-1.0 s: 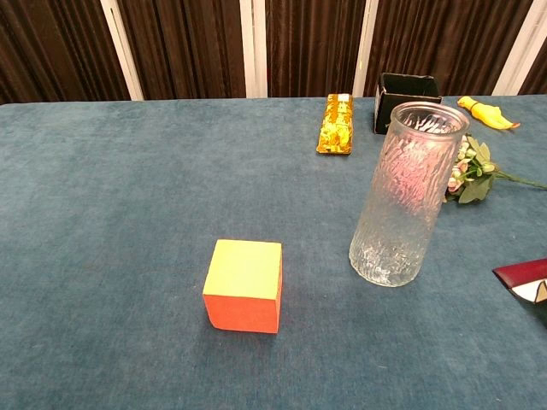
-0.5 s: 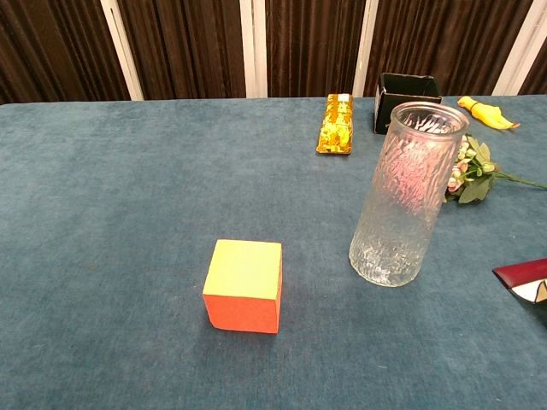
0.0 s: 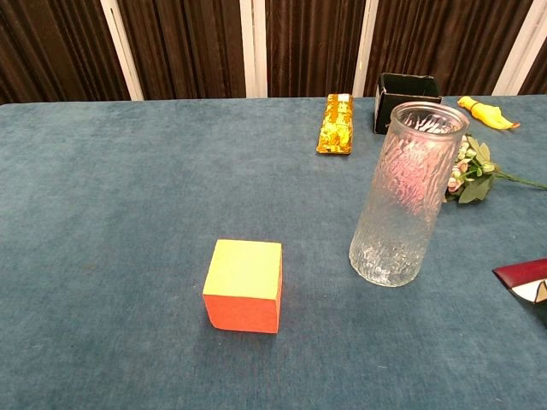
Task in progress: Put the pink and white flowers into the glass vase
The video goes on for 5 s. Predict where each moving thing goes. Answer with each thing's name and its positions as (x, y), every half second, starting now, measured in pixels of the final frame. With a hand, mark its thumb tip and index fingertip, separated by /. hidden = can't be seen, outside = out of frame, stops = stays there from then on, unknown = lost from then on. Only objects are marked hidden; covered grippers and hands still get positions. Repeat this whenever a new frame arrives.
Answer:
pink and white flower bouquet: (453, 171) (453, 171) (453, 171) (453, 171) (453, 171) (452, 172) (453, 167) (480, 65) (523, 4) (478, 3) (439, 4)
right robot hand: outside outside (518, 167)/(490, 92) (478, 186)/(453, 125) (450, 192)/(429, 144) (437, 185)/(419, 149) (438, 169)/(419, 137) (456, 67)/(455, 26) outside outside outside

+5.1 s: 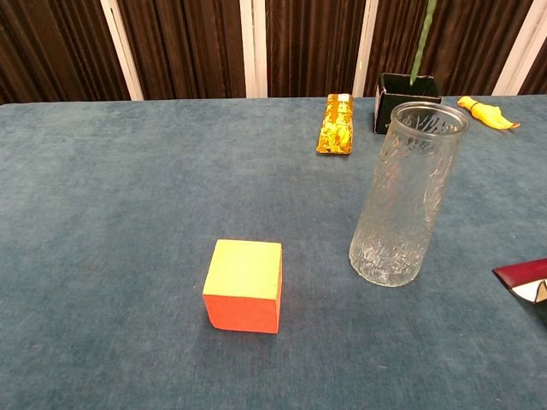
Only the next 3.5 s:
pink and white flower bouquet: (432, 4) (450, 9) (469, 26) (449, 65) (436, 75) (427, 77) stops
right robot hand: outside outside outside (432, 3)/(457, 13) (464, 10)/(481, 22) (511, 73)/(485, 25) outside outside

